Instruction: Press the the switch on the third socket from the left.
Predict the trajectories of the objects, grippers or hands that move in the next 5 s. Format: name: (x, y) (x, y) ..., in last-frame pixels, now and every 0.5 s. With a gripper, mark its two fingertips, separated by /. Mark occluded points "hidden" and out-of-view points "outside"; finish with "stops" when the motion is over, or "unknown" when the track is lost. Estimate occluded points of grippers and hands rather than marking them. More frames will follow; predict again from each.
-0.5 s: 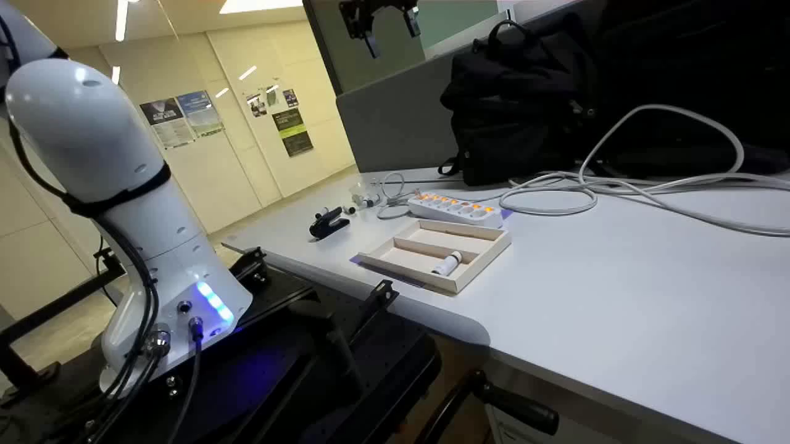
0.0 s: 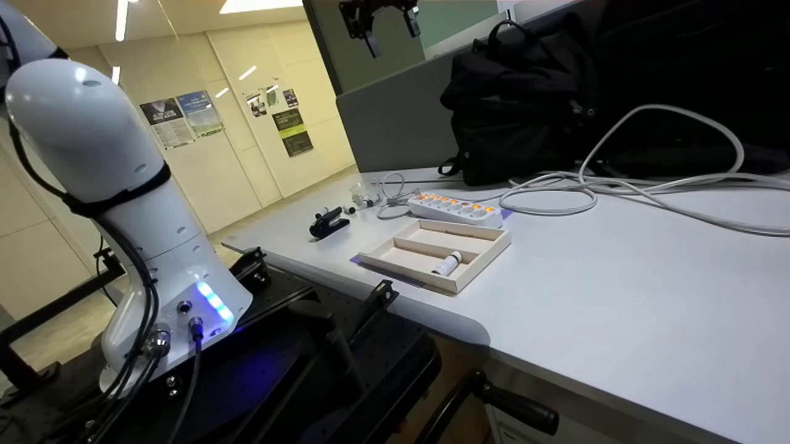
gripper: (417, 34)/(381, 54) (436, 51)/(403, 68) (447, 141)/(433, 144) (443, 176)/(442, 176) (453, 186)/(452, 186) (454, 190)/(453, 190) (456, 196)/(456, 196) (456, 196)/(455, 196) (450, 199)/(450, 199) (450, 199)/(450, 199) (454, 193)/(453, 193)

